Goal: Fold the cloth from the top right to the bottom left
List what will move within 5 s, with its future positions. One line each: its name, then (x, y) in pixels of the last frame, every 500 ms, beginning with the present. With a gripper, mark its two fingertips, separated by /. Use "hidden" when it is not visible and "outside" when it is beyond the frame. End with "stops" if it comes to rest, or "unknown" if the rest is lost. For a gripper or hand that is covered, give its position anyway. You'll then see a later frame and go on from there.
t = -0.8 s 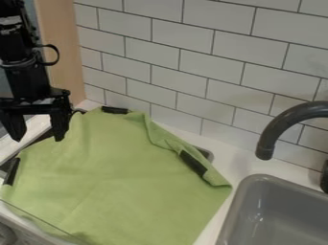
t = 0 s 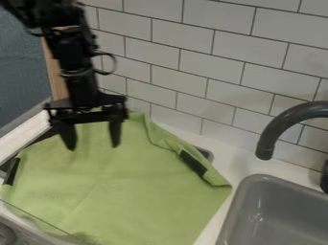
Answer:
green cloth: (116, 182) (116, 182) (116, 182) (116, 182) (117, 182) (117, 182) (114, 179) (101, 177) (91, 173) (88, 175) (91, 176)
black robot gripper: (72, 150)/(115, 147) (107, 154)/(148, 151) (142, 158)/(180, 155) (172, 162)/(206, 159) (186, 162)/(201, 160) (188, 157)/(198, 155) (171, 134)/(180, 132) (119, 126)/(128, 126) (75, 125)/(86, 127) (69, 139)/(81, 142) (62, 143)/(91, 149)

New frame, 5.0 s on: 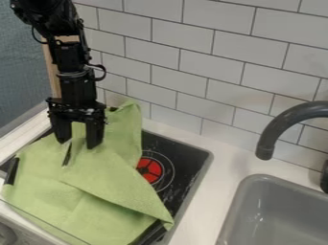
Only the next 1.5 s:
black robot gripper: (62, 143)/(91, 149) (63, 140)/(93, 145) (65, 120)/(97, 124) (67, 104)/(100, 108)

